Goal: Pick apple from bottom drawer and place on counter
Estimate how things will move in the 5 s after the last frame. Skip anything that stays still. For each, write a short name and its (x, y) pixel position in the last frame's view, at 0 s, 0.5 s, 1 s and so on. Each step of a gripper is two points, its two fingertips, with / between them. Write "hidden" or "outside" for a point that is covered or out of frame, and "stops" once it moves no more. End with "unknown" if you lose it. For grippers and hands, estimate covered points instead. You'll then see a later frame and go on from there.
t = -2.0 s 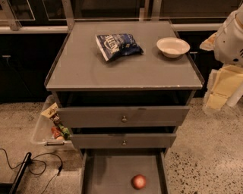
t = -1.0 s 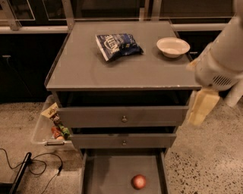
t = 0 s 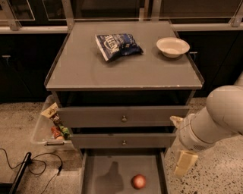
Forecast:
robot gripper with yellowish fingers: (170, 118)/(176, 176) (165, 132)/(168, 183) (160, 147)/(161, 190) (155, 156)/(155, 192) (153, 156)/(151, 192) (151, 156)/(147, 192) (148, 161)/(144, 192) (148, 162)/(143, 192) (147, 164)/(140, 192) (146, 165)/(139, 192) (144, 166)/(138, 192)

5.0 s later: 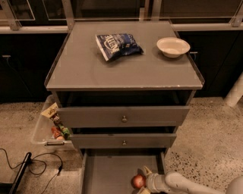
red apple: (139, 181) (139, 181) (139, 182) (138, 183) (139, 182) (141, 181) (147, 176) (155, 165) (161, 159) (166, 152) (170, 137)
robot gripper with yellowish fingers: (144, 166)/(138, 192) (144, 167)/(138, 192) (140, 171)/(136, 192) (137, 175)/(134, 190) (137, 174)/(134, 189) (140, 173)/(137, 189) (146, 167)/(142, 184) (154, 156)/(151, 174) (159, 149)/(156, 168) (165, 142)/(161, 161) (168, 126)/(165, 147)

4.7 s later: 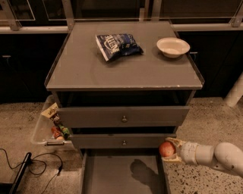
red apple: (167, 150) (171, 130) (174, 110) (177, 94) (176, 83) (176, 73) (165, 63) (150, 57) (150, 60) (152, 64) (152, 64)
robot gripper with yellowish fingers: (166, 139)/(162, 159) (169, 119)/(166, 140) (171, 99)/(169, 122) (172, 81)/(172, 107) (172, 70)/(172, 96) (172, 59)/(172, 86) (161, 49)/(160, 75) (146, 45)/(147, 68) (145, 49)/(147, 71) (146, 53)/(150, 74) (146, 53)/(150, 74)

